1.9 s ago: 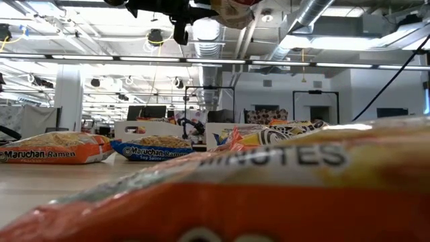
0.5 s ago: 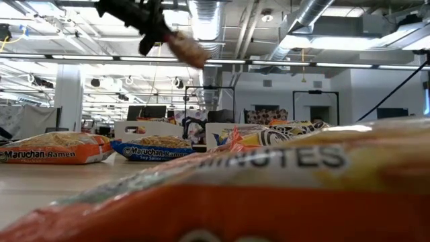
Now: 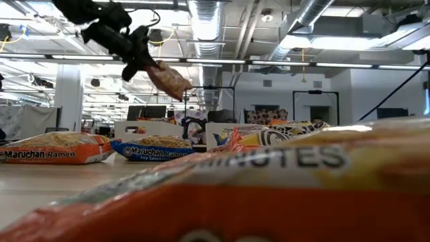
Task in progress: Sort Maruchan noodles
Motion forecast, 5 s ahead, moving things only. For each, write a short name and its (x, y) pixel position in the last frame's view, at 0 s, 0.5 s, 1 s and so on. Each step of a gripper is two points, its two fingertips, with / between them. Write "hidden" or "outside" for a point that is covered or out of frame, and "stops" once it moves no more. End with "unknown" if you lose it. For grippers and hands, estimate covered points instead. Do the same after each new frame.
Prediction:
red ramen packet: (169, 81) (157, 110) (157, 123) (155, 129) (153, 132) stops
robot's left gripper: (162, 70)/(162, 70) (150, 99)/(150, 99) (151, 117)/(151, 117) (149, 122)/(153, 119) (147, 116)/(153, 112) (163, 69)/(166, 57) (146, 40)/(150, 27) (133, 26)/(137, 12) (127, 30)/(133, 15) (112, 37)/(116, 23) (112, 37)/(116, 22)
robot's right gripper: outside outside outside outside outside outside (293, 17)/(300, 23) (299, 43)/(301, 56) (285, 56)/(292, 72) (283, 78)/(295, 94) (263, 117)/(278, 131)

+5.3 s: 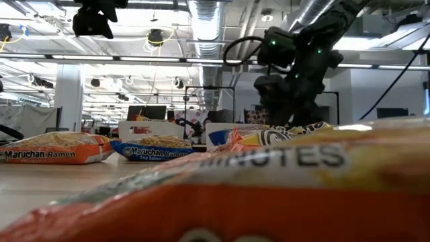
blue ramen packet: (255, 140) (259, 133) (263, 127) (252, 115) (241, 103) (232, 96) (230, 112) (229, 127) (230, 132) stops
robot's left gripper: (112, 37)/(116, 22) (112, 38)/(116, 24) (113, 38)/(116, 24) (113, 38)/(116, 24) (113, 41)/(117, 28) (122, 38)/(126, 25) (141, 38)/(146, 27) (141, 44)/(147, 35) (141, 44)/(147, 35) (142, 46)/(147, 37) (142, 34)/(147, 22)
robot's right gripper: (268, 142)/(283, 154) (274, 166)/(289, 174) (267, 159)/(267, 160) (256, 126)/(256, 126) (241, 87)/(242, 87) (236, 81)/(236, 81) (229, 105)/(229, 105) (228, 116)/(229, 115) (236, 119)/(242, 116) (230, 94)/(238, 94) (241, 40)/(246, 43)

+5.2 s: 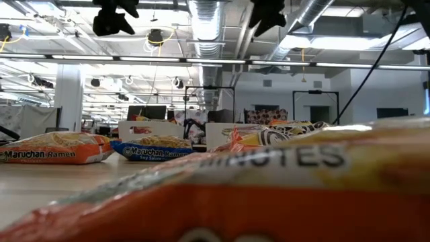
orange ramen packet: (269, 190) (269, 190) (269, 190) (269, 190) (269, 190) (269, 190) (278, 193) (288, 104) (302, 144) (279, 68) (279, 77)
robot's left gripper: (134, 32)/(138, 18) (108, 35)/(109, 17) (92, 53)/(93, 33) (107, 54)/(111, 36) (114, 53)/(121, 35) (115, 53)/(121, 35) (116, 53)/(121, 35) (115, 53)/(120, 35) (115, 53)/(119, 35) (116, 55)/(119, 37) (126, 65)/(132, 53)
robot's right gripper: (249, 28)/(254, 37) (274, 11)/(274, 30) (289, 14)/(286, 42) (368, 22)/(351, 61) outside/(384, 68) (425, 85)/(389, 146) outside outside (352, 80)/(352, 80) (300, 46)/(300, 46) (293, 63)/(293, 63)

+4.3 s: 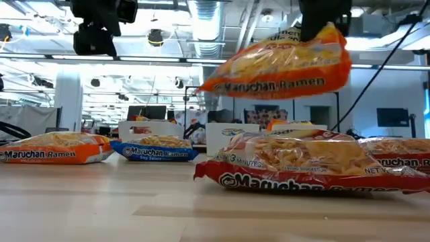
orange ramen packet: (280, 67) (277, 72) (288, 95) (297, 114) (298, 120) (297, 123) (296, 126) stops
robot's left gripper: (115, 54)/(118, 36) (122, 61)/(126, 47) (130, 71)/(137, 63) (130, 74)/(138, 67) (130, 75)/(138, 68) (129, 75)/(138, 68) (129, 75)/(138, 68) (130, 75)/(138, 68) (127, 75)/(136, 67) (137, 70)/(145, 61) (141, 67)/(147, 58)
robot's right gripper: (306, 42)/(306, 42) (290, 57)/(290, 57) (297, 81)/(297, 81) (305, 103)/(305, 103) (290, 105)/(290, 105) (295, 115)/(295, 115) (304, 124)/(304, 123) (309, 125)/(309, 124) (295, 95)/(297, 95) (317, 68)/(321, 75) (374, 80)/(379, 82)

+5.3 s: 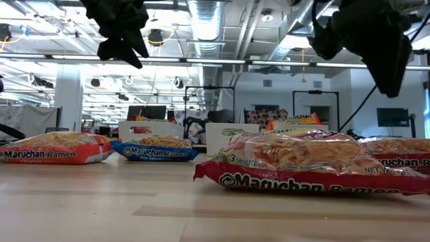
dark red ramen packet: (402, 155) (401, 155) (401, 154) (397, 151) (363, 122) (298, 71) (245, 42) (234, 35) (240, 46) (244, 58) (247, 57)
robot's left gripper: (141, 67)/(147, 58) (137, 69)/(142, 60) (137, 69)/(142, 60) (137, 69)/(142, 60) (137, 68)/(143, 59) (144, 65)/(154, 54) (168, 44)/(177, 30) (193, 30)/(198, 15) (208, 35)/(212, 20) (222, 41)/(226, 26) (219, 46)/(224, 32)
robot's right gripper: (388, 94)/(396, 96) (416, 133)/(418, 131) (411, 155)/(419, 150) (409, 157)/(412, 156) (383, 122)/(384, 122) (292, 60)/(293, 60) (253, 43)/(253, 43) (241, 35)/(241, 35) (249, 43)/(249, 43) (253, 61)/(253, 61) (259, 53)/(259, 53)

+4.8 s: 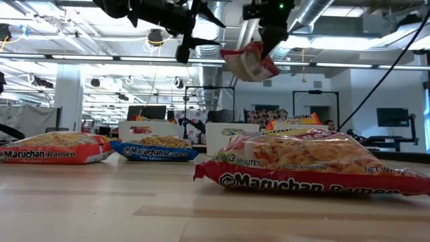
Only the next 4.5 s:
dark red ramen packet: (250, 63) (243, 49) (236, 46) (226, 52) (215, 57) (205, 63) (151, 87) (155, 112) (152, 123) (151, 125)
robot's left gripper: (220, 43)/(225, 29) (217, 49)/(221, 35) (217, 48)/(221, 35) (221, 43)/(224, 31) (223, 37)/(223, 36) (199, 44)/(199, 44) (151, 69)/(151, 69) (159, 99)/(159, 99) (151, 115)/(151, 115) (145, 117)/(148, 116)
robot's right gripper: (260, 59)/(260, 59) (253, 45)/(253, 45) (243, 43)/(243, 43) (238, 40)/(238, 40) (240, 42)/(240, 41) (247, 42)/(247, 40) (252, 38)/(253, 37) (254, 43)/(257, 41) stops

